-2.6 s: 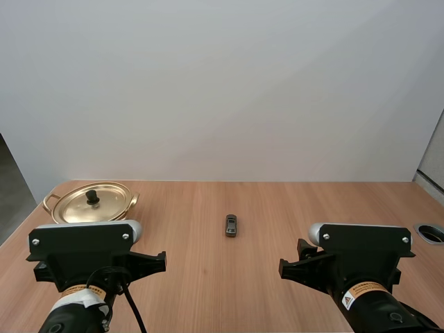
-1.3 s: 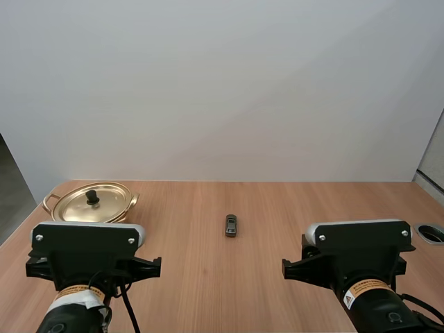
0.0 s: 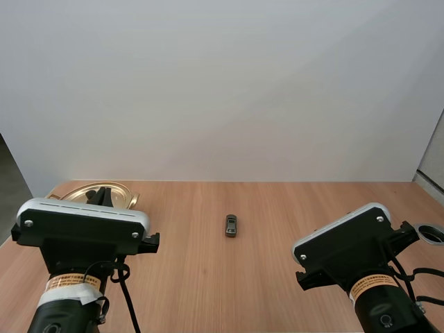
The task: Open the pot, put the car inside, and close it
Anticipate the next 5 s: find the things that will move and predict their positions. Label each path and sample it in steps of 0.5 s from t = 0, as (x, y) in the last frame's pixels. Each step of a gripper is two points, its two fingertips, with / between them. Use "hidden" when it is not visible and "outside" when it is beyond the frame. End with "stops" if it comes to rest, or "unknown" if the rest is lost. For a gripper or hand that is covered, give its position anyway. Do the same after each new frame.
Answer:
robot's left gripper: (107, 195)/(107, 195) (103, 190)/(103, 190) (70, 156)/(70, 156) outside outside/(8, 134) outside/(31, 144) outside/(12, 189) outside/(32, 166) (74, 158)/(104, 160) (63, 165)/(98, 166) (73, 197)/(108, 197)
robot's right gripper: (323, 234)/(358, 218) (329, 215)/(361, 194) (375, 154)/(376, 153) (341, 118)/(341, 118) (327, 149)/(352, 139) (290, 132)/(328, 125) (267, 170)/(297, 159) (254, 175)/(282, 166) (251, 180)/(279, 170) (250, 183)/(278, 173) (250, 184)/(278, 175)

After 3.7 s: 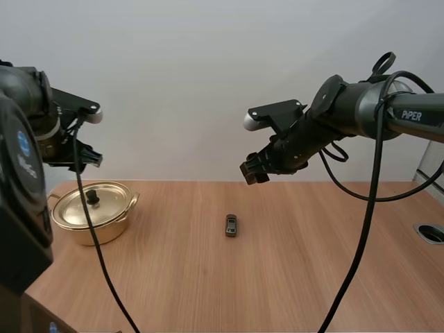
gold pot lid with black knob: (92, 204) (92, 204) (92, 204) (92, 204) (92, 204) (93, 203) (79, 181) (29, 148) hidden hidden hidden
robot's left gripper: (50, 157)/(86, 169) (72, 161)/(94, 162) (66, 178)/(102, 180) (72, 188)/(107, 189) (79, 192)/(112, 192) (90, 195)/(103, 195) (83, 170)/(97, 169) (11, 136)/(29, 137) outside outside outside
robot's right gripper: (250, 179)/(279, 170) (251, 181)/(279, 171) (250, 182)/(278, 173) (250, 184)/(278, 175) (250, 184)/(278, 175) (249, 185)/(278, 176) (250, 183)/(278, 174) (248, 196)/(273, 186) (228, 209)/(252, 201) (213, 217)/(237, 207) (217, 227)/(241, 218)

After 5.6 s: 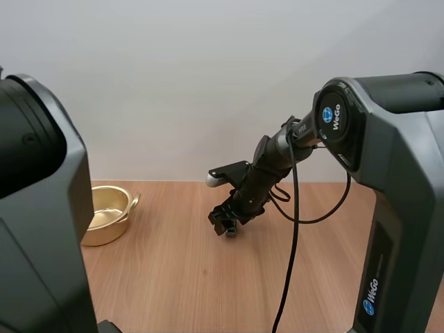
small dark toy car: (231, 225) (231, 225) (231, 225) (230, 223) (218, 191) (189, 176) (155, 186) (128, 194) hidden hidden hidden
robot's right gripper: (220, 232)/(243, 223) (218, 233)/(241, 224) (222, 247)/(245, 238) (228, 245)/(239, 240) (218, 188)/(229, 183) (181, 178)/(191, 173) (143, 189)/(154, 181) (126, 201)/(136, 193) (93, 208)/(103, 199) (95, 213)/(104, 204) (93, 200)/(103, 192)

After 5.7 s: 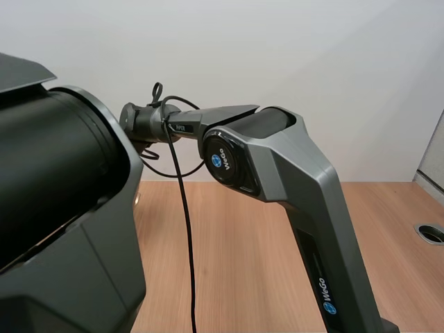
gold pot lid with black knob: hidden hidden hidden (63, 159) (78, 182) (86, 194) (94, 190) (90, 197) (89, 200) (88, 204) (87, 207)
robot's left gripper: outside outside outside/(7, 133) (59, 145)/(72, 144) (76, 175)/(88, 173) (77, 183)/(89, 182) (90, 180)/(102, 179) (85, 187)/(97, 187) (86, 199)/(98, 199) (84, 198)/(98, 198) (79, 190)/(109, 190)
robot's right gripper: (88, 202)/(108, 182) (133, 126)/(156, 113) (206, 77)/(232, 80) (223, 57)/(251, 60) stops

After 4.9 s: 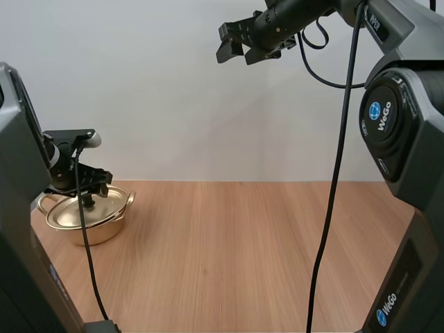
robot's left gripper: (79, 193)/(109, 194) (76, 171)/(107, 172) (85, 182)/(114, 182) (80, 196)/(110, 195) (80, 207)/(108, 205) (89, 210)/(99, 209) (88, 208)/(98, 206) (92, 174)/(97, 174) (81, 175)/(105, 174) (82, 176)/(108, 175) (114, 168)/(114, 168)
robot's right gripper: (222, 57)/(250, 59) (227, 61)/(255, 62) (227, 61)/(255, 62) (226, 60)/(254, 61) (226, 60)/(254, 61) (226, 60)/(254, 61) (223, 58)/(251, 60) (223, 58)/(252, 60) (224, 58)/(252, 60) (224, 58)/(252, 60) (279, 73)/(279, 73)

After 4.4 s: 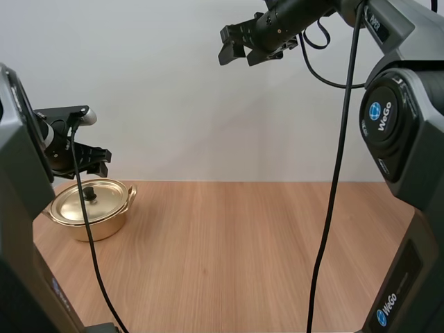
robot's left gripper: (78, 175)/(109, 174) (112, 171)/(112, 171) (123, 176)/(124, 176) (148, 155)/(156, 154) (168, 174)/(186, 180) (144, 183)/(147, 183) (141, 158)/(141, 158) (126, 198)/(126, 198) (111, 201)/(111, 201) (107, 195)/(107, 195) (144, 219)/(144, 219)
robot's right gripper: (224, 58)/(252, 60) (264, 66)/(265, 66) (317, 72)/(317, 72) (301, 141)/(301, 141) (291, 147)/(291, 147) (290, 183)/(290, 183) (284, 216)/(284, 216) (287, 218)/(287, 218) (295, 221)/(295, 221) (310, 221)/(310, 221) (320, 229)/(320, 229)

